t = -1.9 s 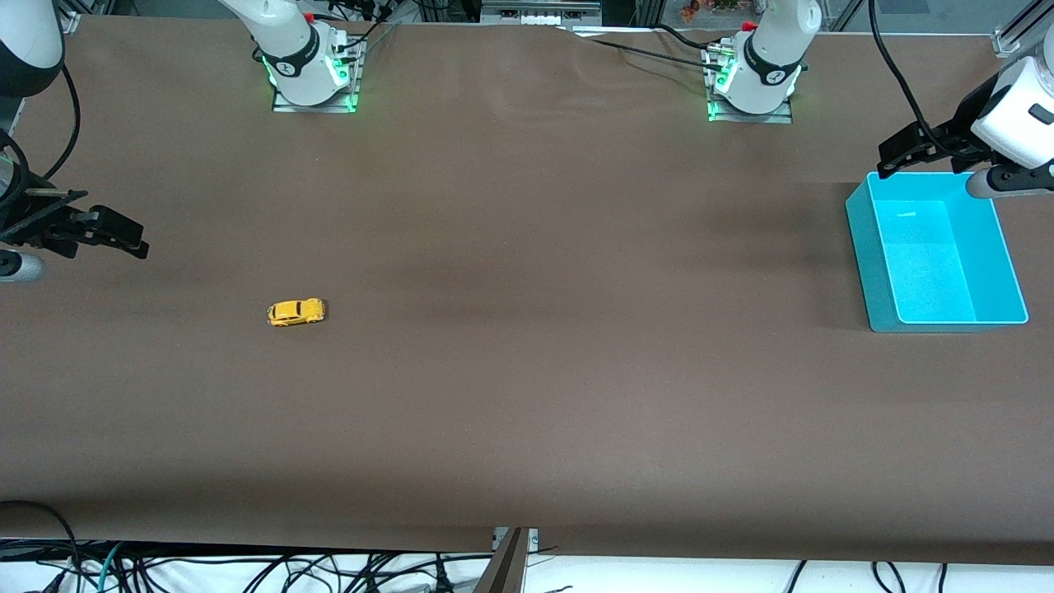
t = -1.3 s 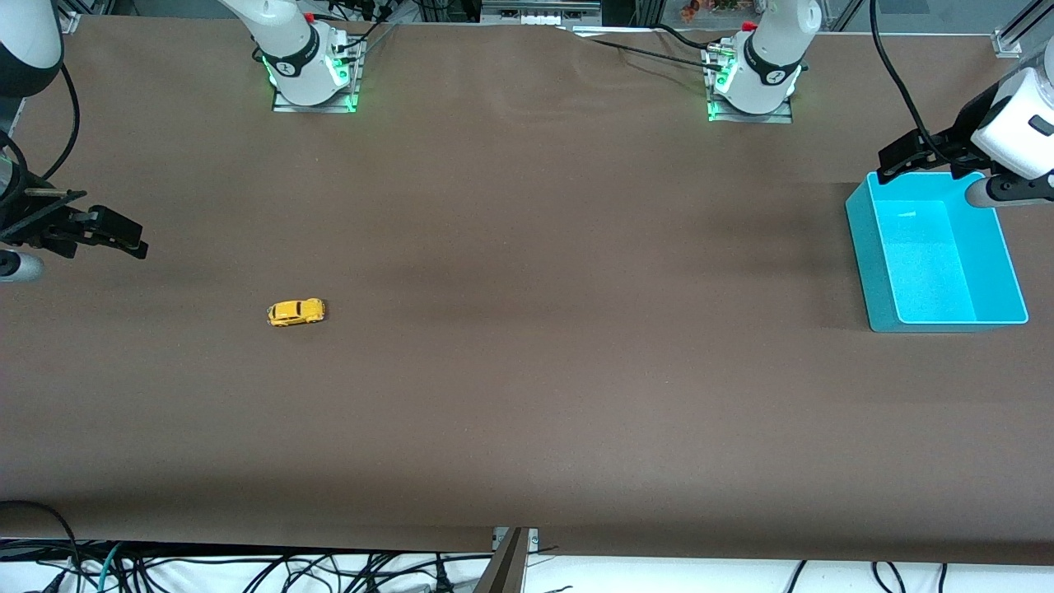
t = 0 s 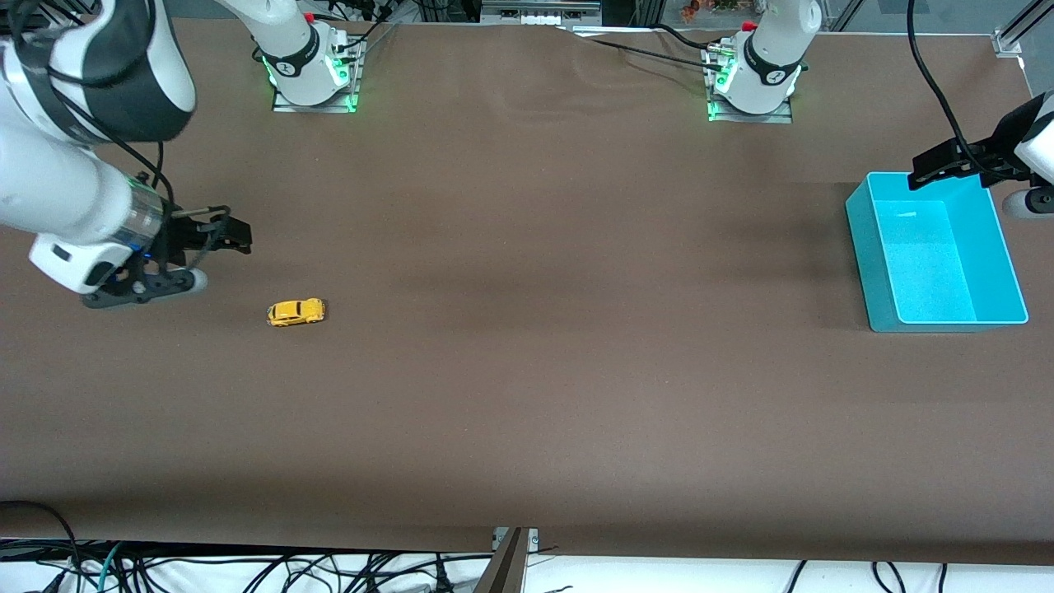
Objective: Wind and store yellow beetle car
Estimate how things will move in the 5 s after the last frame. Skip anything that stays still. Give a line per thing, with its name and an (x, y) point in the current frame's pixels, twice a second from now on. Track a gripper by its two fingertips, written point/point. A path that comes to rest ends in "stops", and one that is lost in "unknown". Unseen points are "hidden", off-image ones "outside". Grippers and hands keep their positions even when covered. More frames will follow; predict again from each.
yellow beetle toy car: (296, 311) (296, 311) (296, 311) (296, 311) (296, 311) (296, 313) (288, 313) (261, 311) (235, 310) (219, 310) (214, 310)
robot's right gripper: (188, 260)/(246, 247) (236, 299)/(275, 267) (266, 319)/(288, 278) (281, 326)/(291, 285) (279, 335)/(286, 295) (284, 332)/(289, 303) (288, 317)/(292, 300) (286, 316)/(291, 299) (223, 317)/(228, 300) (202, 317)/(208, 300) (201, 320)/(208, 299)

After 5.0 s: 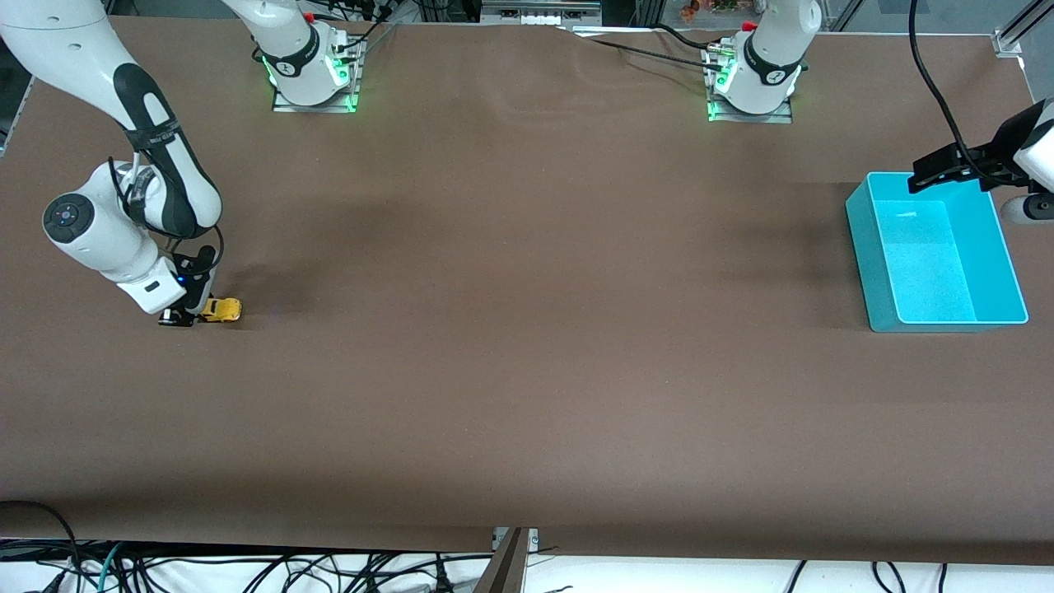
yellow beetle toy car: (214, 310) (318, 308) (534, 306) (761, 302) (835, 300) (835, 300) (835, 300) (835, 300) (835, 300) (838, 298) (848, 292)
robot's left gripper: (913, 186)/(978, 183) (913, 186)/(978, 183) (912, 187)/(977, 184) (899, 203)/(961, 203) (885, 218)/(943, 223) (849, 252)/(898, 272) (837, 266)/(868, 304) (836, 279)/(850, 320) (836, 285)/(845, 325) (838, 296)/(843, 318) (849, 303)/(854, 321)
robot's right gripper: (202, 320)/(208, 298) (197, 331)/(209, 291) (186, 338)/(198, 296) (159, 347)/(182, 302) (142, 336)/(182, 296) (147, 304)/(203, 284) (141, 282)/(202, 269) (80, 279)/(152, 268) (43, 244)/(116, 240) (62, 216)/(129, 217) (78, 219)/(144, 219)

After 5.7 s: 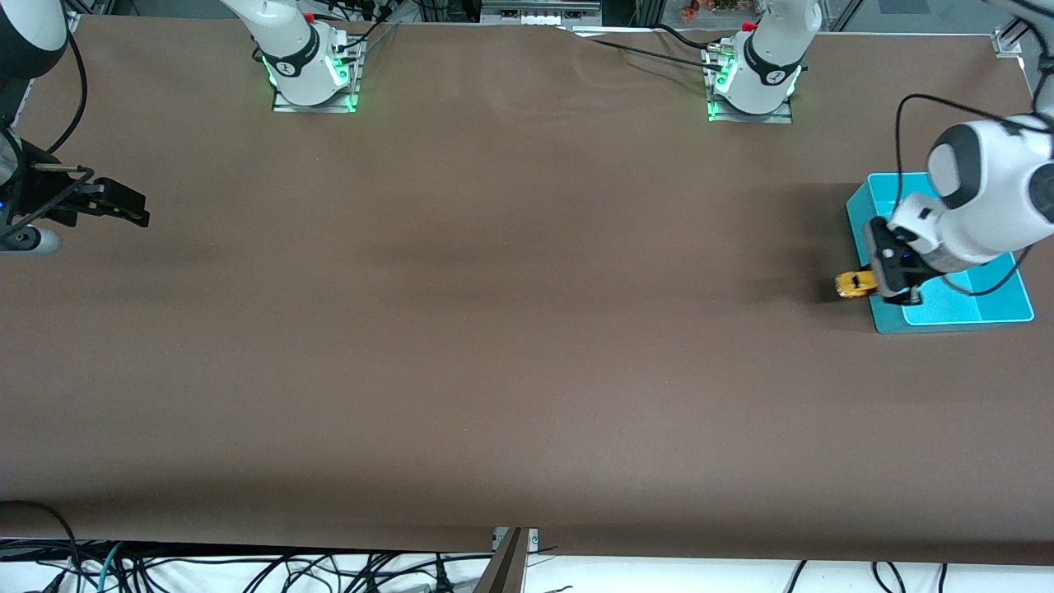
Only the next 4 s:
yellow beetle toy car: (861, 283) (923, 243) (905, 221) (897, 214) stops
robot's left gripper: (866, 272)/(872, 292) (945, 230)/(949, 250) (897, 211)/(900, 229) (892, 206)/(895, 224) (901, 203)/(908, 238) (967, 233)/(980, 280) (949, 231)/(992, 277) (921, 215)/(983, 242) (883, 209)/(947, 211)

